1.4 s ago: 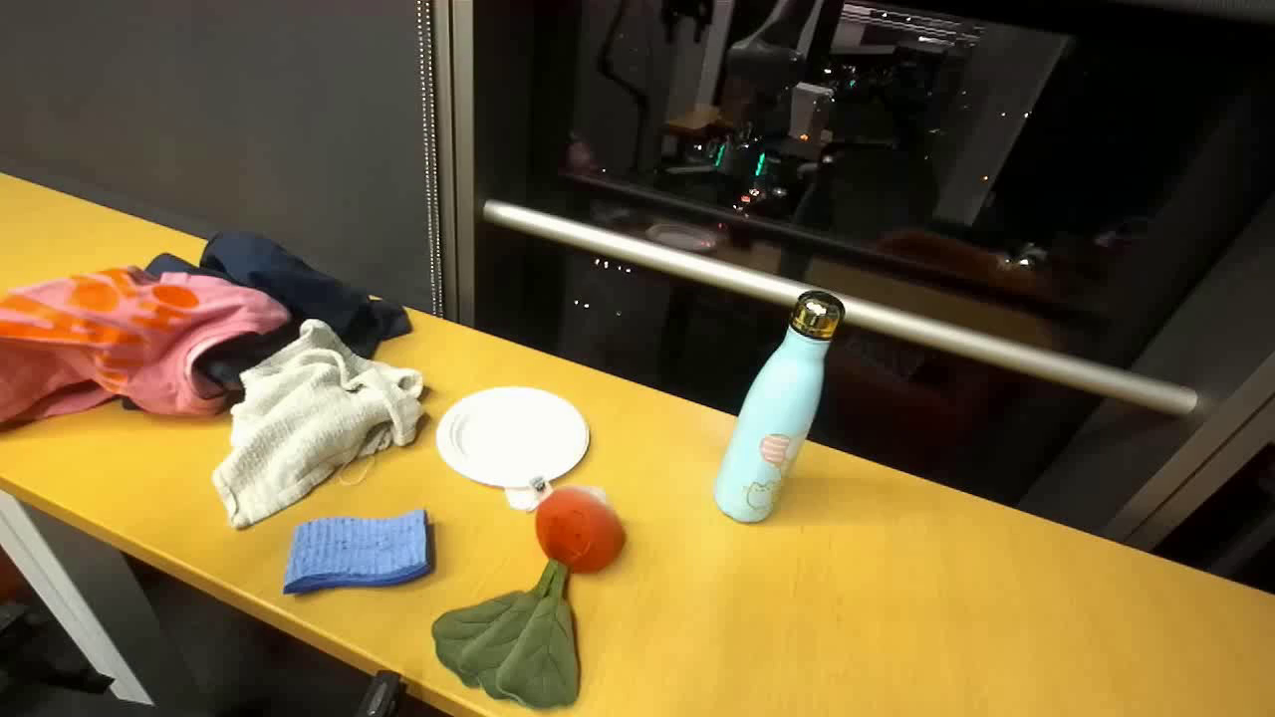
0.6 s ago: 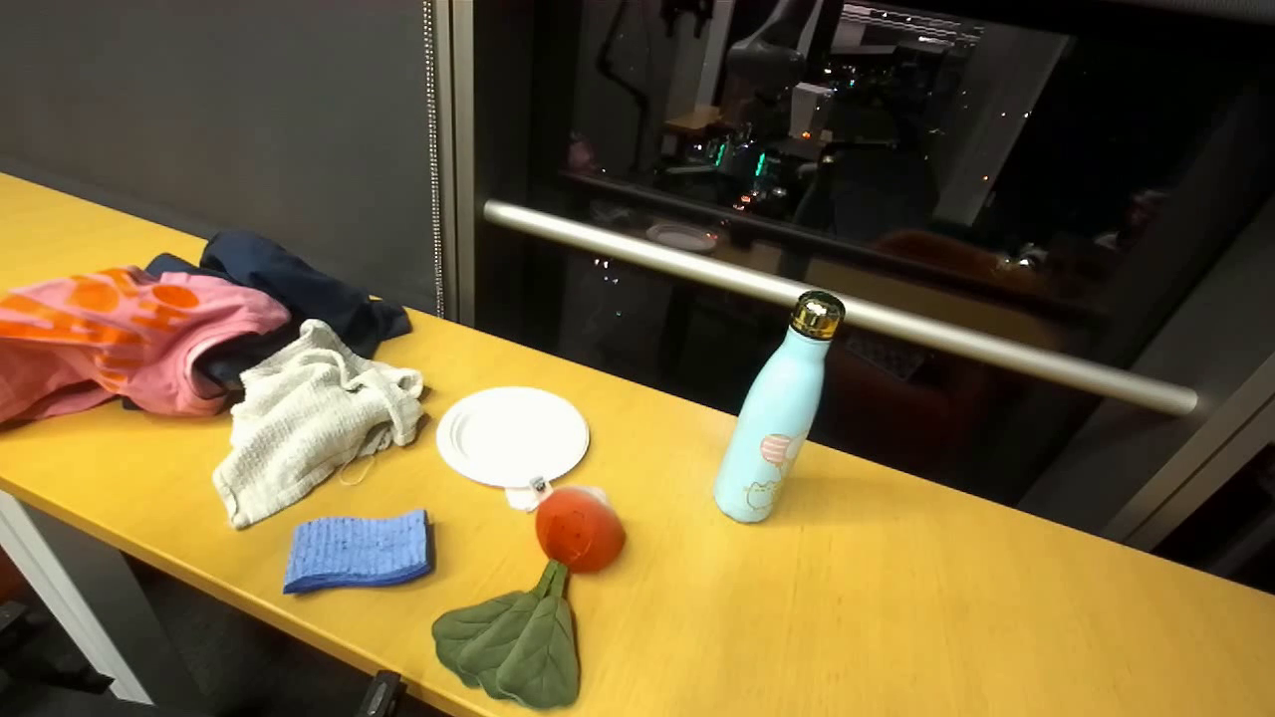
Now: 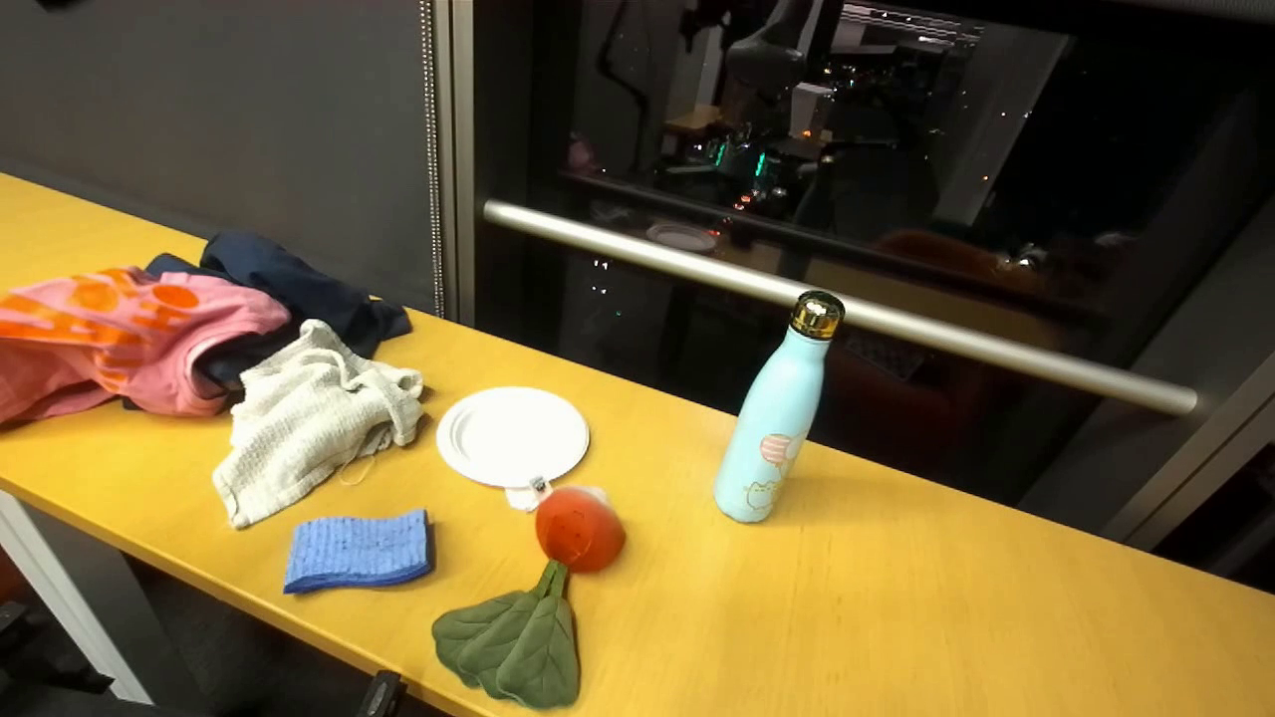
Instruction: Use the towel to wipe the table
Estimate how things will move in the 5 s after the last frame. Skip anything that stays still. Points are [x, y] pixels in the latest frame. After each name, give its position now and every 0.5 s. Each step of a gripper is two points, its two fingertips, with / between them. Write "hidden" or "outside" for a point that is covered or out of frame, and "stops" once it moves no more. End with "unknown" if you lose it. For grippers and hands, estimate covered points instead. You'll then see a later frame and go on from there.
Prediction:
white knitted towel: [313, 418] [313, 418] [313, 418] [313, 418] [313, 418] [318, 424] [326, 434] [355, 450] [402, 470] [442, 481] [437, 477]
white paper plate: [512, 436] [512, 436] [512, 436] [512, 436] [512, 436] [512, 436] [512, 436] [522, 436] [549, 435] [582, 432] [582, 432]
blue sponge cloth: [359, 552] [359, 552] [359, 552] [359, 552] [359, 552] [359, 552] [359, 552] [374, 558] [409, 571] [446, 584] [446, 584]
gripper: outside [346, 247]/[229, 238] [357, 360]/[258, 332] [399, 393]/[308, 362] [432, 403]/[352, 376] [382, 453]/[304, 427] [372, 464]/[329, 448] [367, 482]/[364, 481] [458, 512]/[455, 511] [526, 524]/[500, 512] [525, 462]/[461, 432]

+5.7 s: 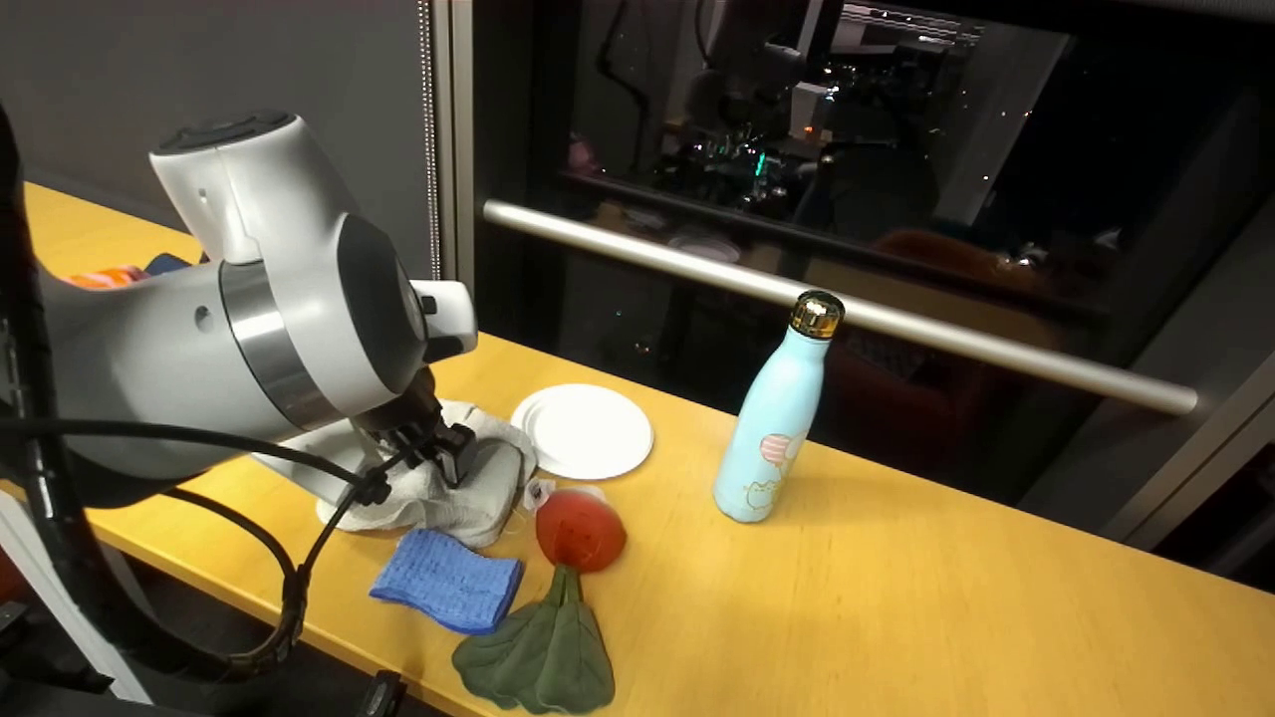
white knitted towel: [428, 472] [403, 473] [400, 455] [489, 445] [444, 457] [372, 463] [267, 460] [287, 525] [404, 536] [488, 513] [475, 472]
white paper plate: [582, 432] [582, 432] [589, 432] [638, 428] [644, 428] stops
blue sponge cloth: [446, 584] [436, 590] [430, 594] [430, 594] [429, 596] [428, 597] [428, 597] [431, 598] [472, 611] [534, 610] [536, 593]
red plush radish with green leaves: [550, 611] [550, 611] [550, 611] [550, 611] [550, 611] [550, 611] [550, 611] [551, 612] [566, 613] [626, 612] [629, 611]
gripper: [460, 477]/[424, 459] [425, 480]/[419, 477] [409, 450]/[403, 447] [505, 439]/[500, 436] [480, 457]/[475, 454] [381, 437]/[376, 434] [276, 441]/[270, 439] [303, 505]/[296, 502] [421, 529]/[415, 526] [515, 514]/[510, 511] [532, 461]/[528, 458]

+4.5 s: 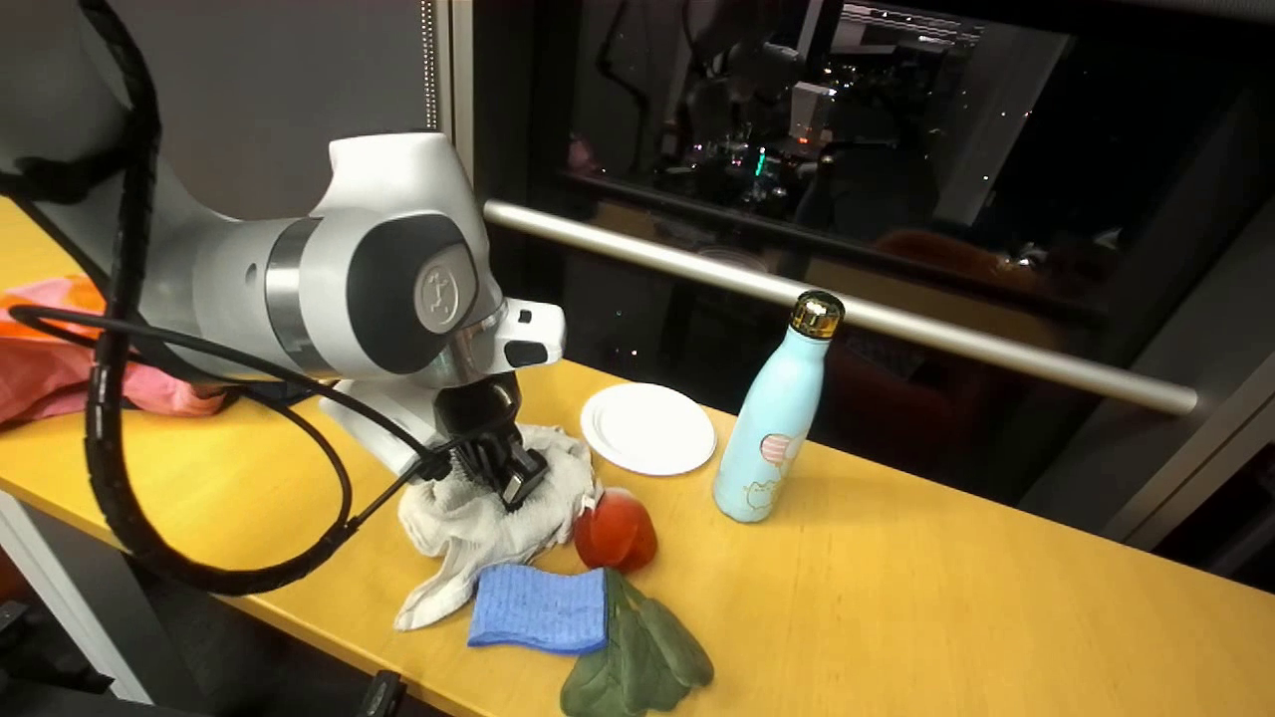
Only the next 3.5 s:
white knitted towel: [494, 512] [474, 469] [438, 430] [323, 427] [287, 458] [284, 475] [282, 491] [281, 500]
blue sponge cloth: [538, 609] [536, 591] [534, 576] stops
gripper: [518, 511]/[513, 507] [531, 458]/[527, 455] [449, 414]/[444, 412] [308, 412]/[302, 410] [275, 443]/[268, 441] [288, 471]/[266, 463] [325, 491]/[263, 465] [361, 476]/[285, 436]

